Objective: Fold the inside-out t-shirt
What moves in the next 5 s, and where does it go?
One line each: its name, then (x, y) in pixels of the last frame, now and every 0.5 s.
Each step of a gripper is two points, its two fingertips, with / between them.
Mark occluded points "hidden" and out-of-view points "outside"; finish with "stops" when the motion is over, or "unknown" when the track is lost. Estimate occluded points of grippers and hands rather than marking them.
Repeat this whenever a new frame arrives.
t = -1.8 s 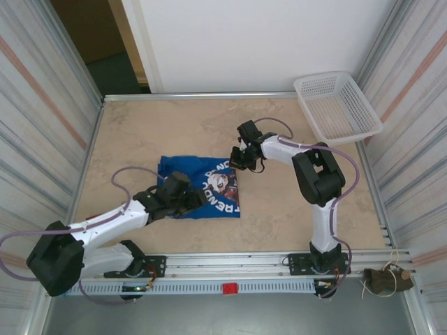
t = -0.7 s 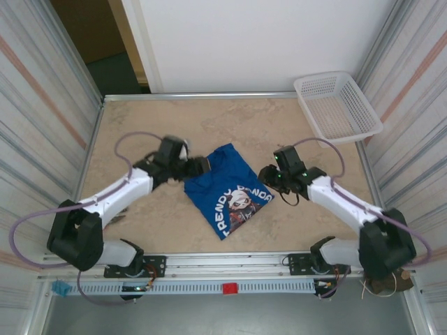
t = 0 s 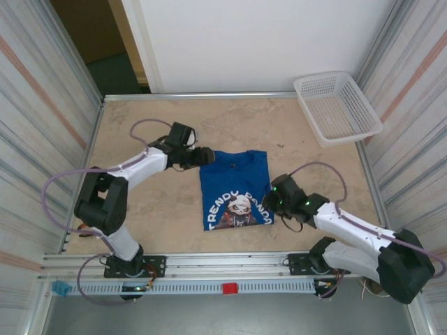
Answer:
blue t-shirt: (236, 191) (236, 191) (236, 191) (236, 191) (240, 182) stops
robot's left gripper: (200, 163)/(213, 160) (199, 156)/(211, 155) (200, 155)/(212, 153) (207, 154)/(207, 154) (209, 146)/(209, 146) (200, 146)/(210, 143) (218, 191)/(229, 188) (208, 167)/(220, 164) (205, 146)/(217, 145) (205, 150)/(218, 150) (214, 149)/(226, 149)
robot's right gripper: (266, 202)/(270, 204) (264, 146)/(275, 151) (255, 156)/(264, 159) (261, 155)/(261, 155) (268, 145)/(268, 145) (267, 146)/(273, 149) (259, 193)/(263, 194) (270, 164)/(280, 170) (267, 139)/(282, 147) (264, 145)/(279, 153) (252, 147)/(264, 152)

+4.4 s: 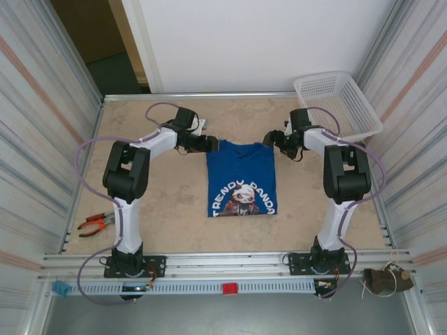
blue t-shirt: (242, 179) (242, 180) (242, 180) (236, 155) (233, 152) (234, 168) (234, 169) (233, 163) stops
robot's left gripper: (204, 149)/(217, 148) (213, 149)/(225, 148) (224, 151)/(225, 151) (216, 130)/(217, 129) (213, 89)/(214, 89) (217, 158)/(218, 158) (216, 151)/(217, 151) (211, 148)/(217, 148) (215, 143)/(226, 143) (214, 162)/(223, 159) (218, 138)/(226, 136)
robot's right gripper: (265, 144)/(280, 152) (252, 147)/(264, 153) (259, 151)/(259, 152) (258, 134)/(258, 134) (257, 96)/(258, 96) (257, 157)/(257, 158) (260, 153)/(261, 153) (259, 149)/(266, 153) (246, 145)/(249, 146) (253, 163)/(254, 164) (252, 137)/(253, 138)

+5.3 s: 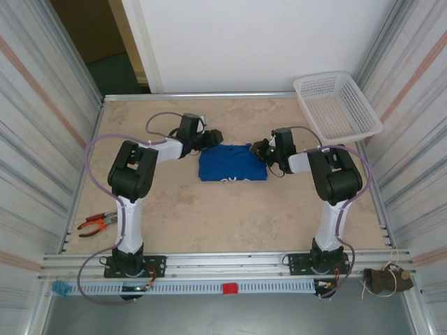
blue t-shirt: (233, 163) (233, 163) (207, 153) (167, 143) (158, 139) (160, 138) (160, 137) (158, 136) (149, 127) (144, 126) (144, 128)
robot's left gripper: (213, 142)/(222, 138) (242, 147)/(251, 145) (201, 151)/(210, 146) (157, 132)/(169, 128) (128, 130)/(142, 124) (131, 146)/(142, 137) (129, 148)/(142, 138) (132, 147)/(144, 138) (128, 121)/(129, 121) (114, 130)/(130, 121) (140, 136)/(167, 137)
robot's right gripper: (251, 148)/(252, 150) (264, 125)/(274, 134) (287, 142)/(304, 153) (293, 149)/(312, 161) (296, 150)/(316, 162) (299, 149)/(319, 161) (299, 148)/(318, 160) (298, 147)/(318, 159) (301, 144)/(320, 156) (300, 145)/(320, 157) (313, 154)/(337, 163)

